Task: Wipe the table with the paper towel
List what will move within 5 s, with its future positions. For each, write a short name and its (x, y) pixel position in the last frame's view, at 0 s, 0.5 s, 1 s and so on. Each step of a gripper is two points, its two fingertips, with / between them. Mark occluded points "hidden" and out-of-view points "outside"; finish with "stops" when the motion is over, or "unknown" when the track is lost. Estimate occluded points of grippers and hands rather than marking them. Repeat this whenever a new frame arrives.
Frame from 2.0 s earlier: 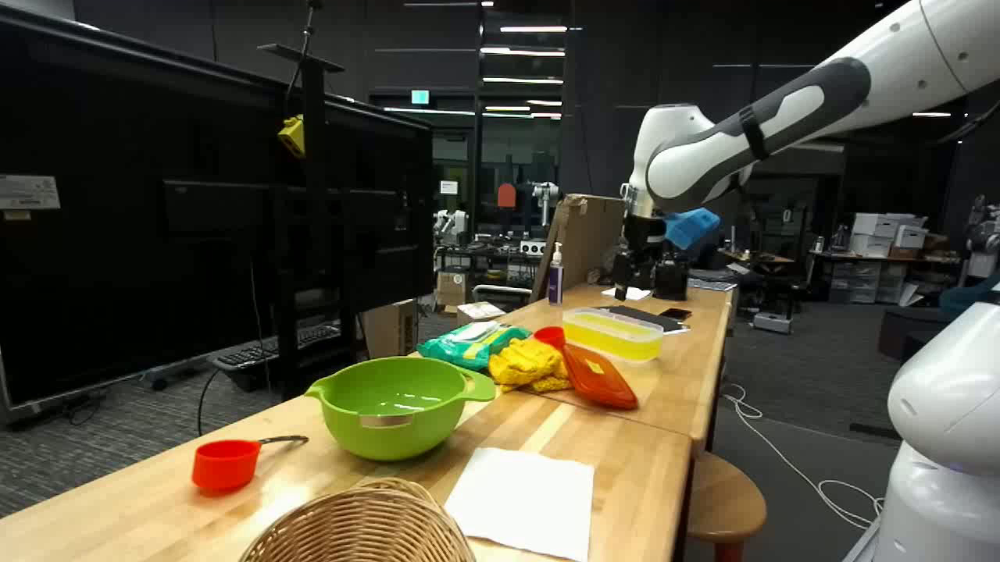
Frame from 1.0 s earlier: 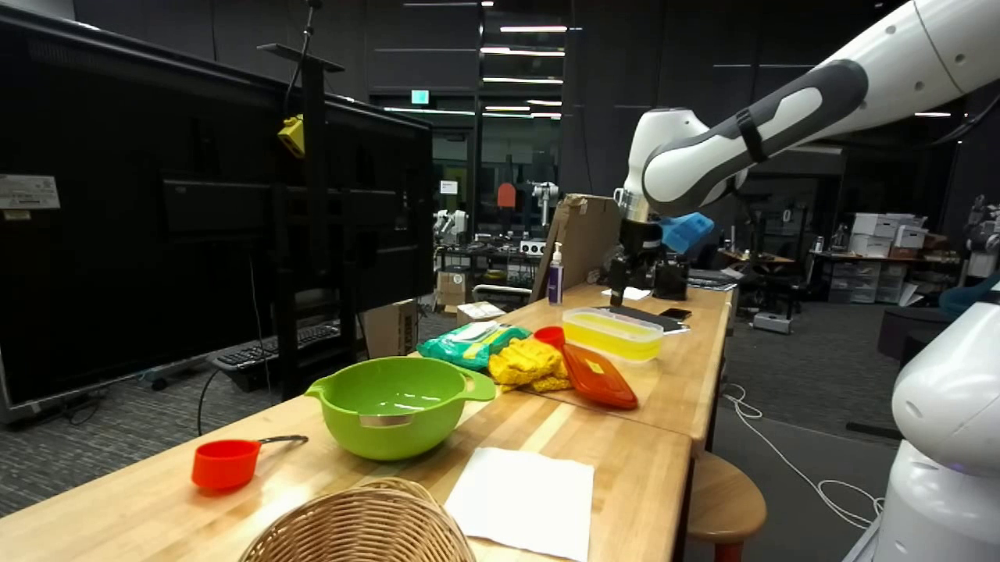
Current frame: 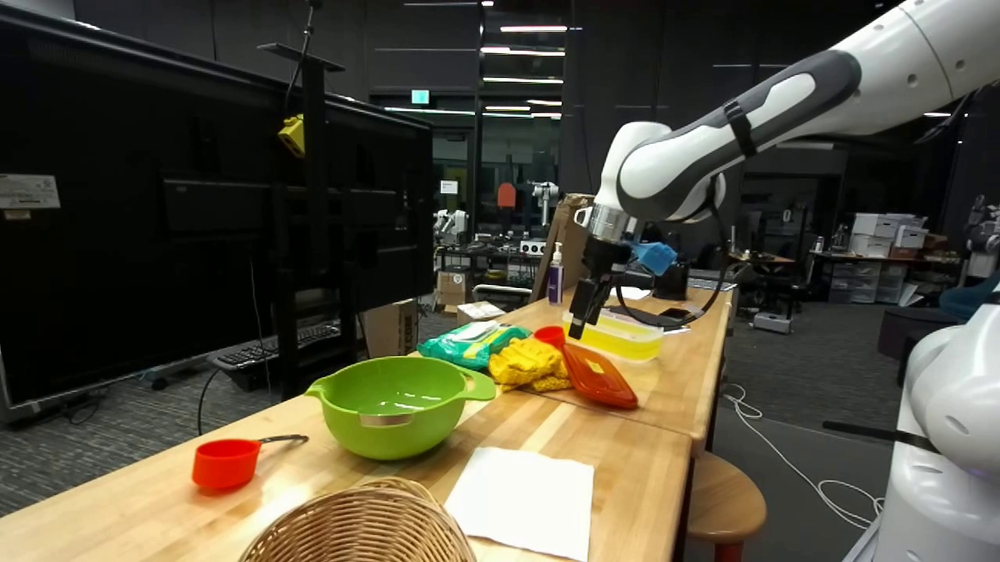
gripper: (591, 322)/(577, 335) (590, 361)/(581, 372) (585, 379)/(581, 393) (567, 394)/(565, 408) (552, 394)/(550, 410) (545, 390)/(542, 407) (531, 399)/(519, 420) (514, 404)/(486, 429) (518, 392)/(487, 416) stops

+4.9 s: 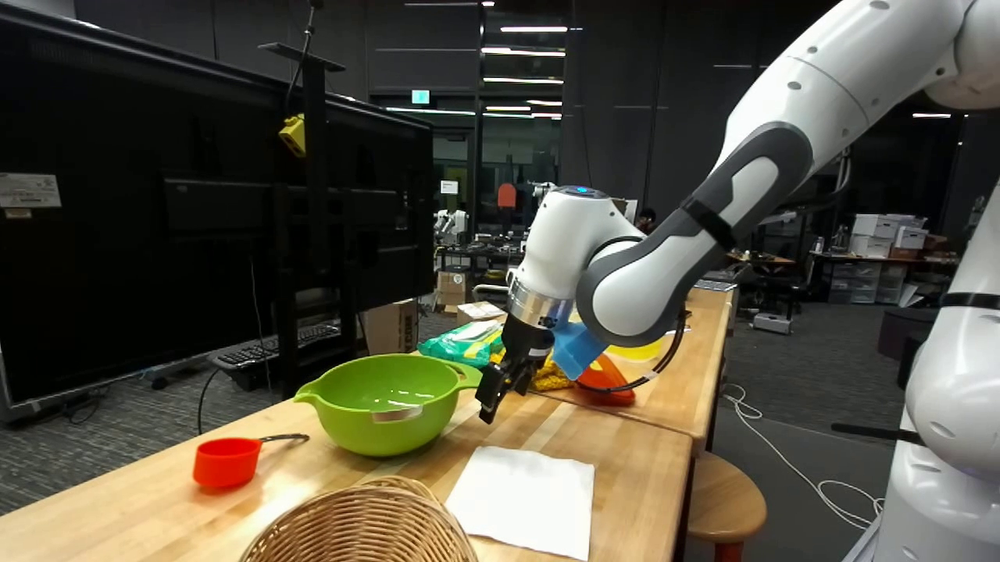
white paper towel: (522, 500) (522, 500) (522, 500) (522, 500) (521, 498) (517, 488) (521, 467) (537, 442) (550, 421) stops
gripper: (518, 392)/(488, 417) (517, 400)/(489, 431) (524, 390)/(496, 425) (522, 414)/(492, 450) (521, 435)/(488, 470) (508, 443)/(485, 465) (497, 449)/(496, 450) (516, 427)/(515, 427) (538, 404)/(538, 404) (551, 397)/(550, 397) (536, 405)/(536, 405)

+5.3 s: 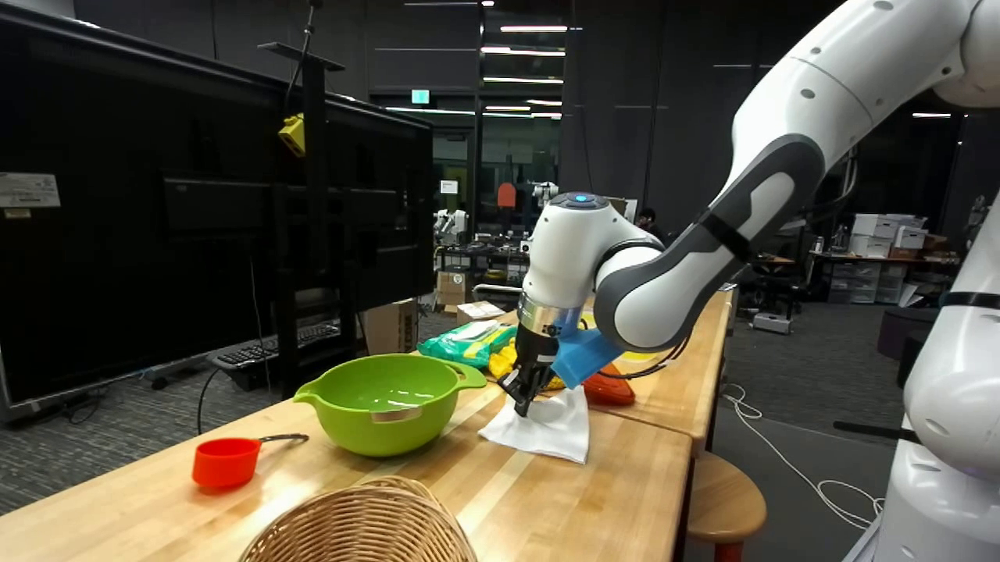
white paper towel: (539, 425) (516, 427) (502, 428) (515, 428) (539, 432) (561, 440) (563, 442) (547, 440) (530, 437) (542, 432) (558, 428)
gripper: (522, 411)/(521, 411) (490, 418)/(490, 418) (479, 418)/(479, 418) (493, 415)/(493, 415) (534, 416)/(534, 416) (562, 420)/(562, 420) (551, 423)/(551, 423) (518, 427)/(518, 428) (505, 426)/(504, 426) (521, 417)/(520, 417) (546, 412)/(546, 412)

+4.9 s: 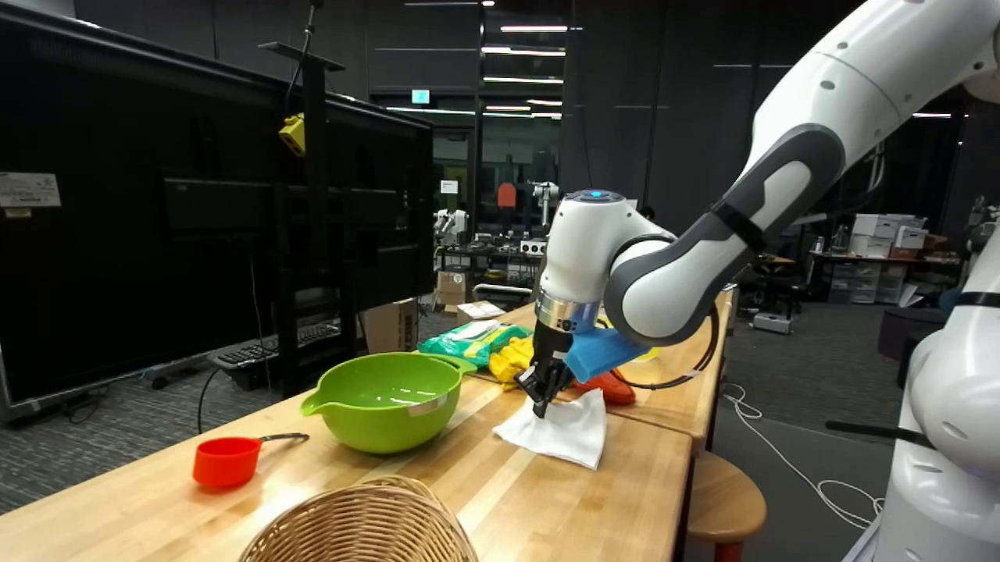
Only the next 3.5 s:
white paper towel: (555, 428) (567, 429) (569, 430) (569, 435) (570, 444) stops
gripper: (540, 413)/(540, 413) (554, 412)/(554, 412) (554, 412)/(554, 412) (560, 412)/(552, 416) (576, 405)/(548, 423) (582, 379)/(544, 409) (571, 328)/(533, 358) (566, 314)/(528, 342)

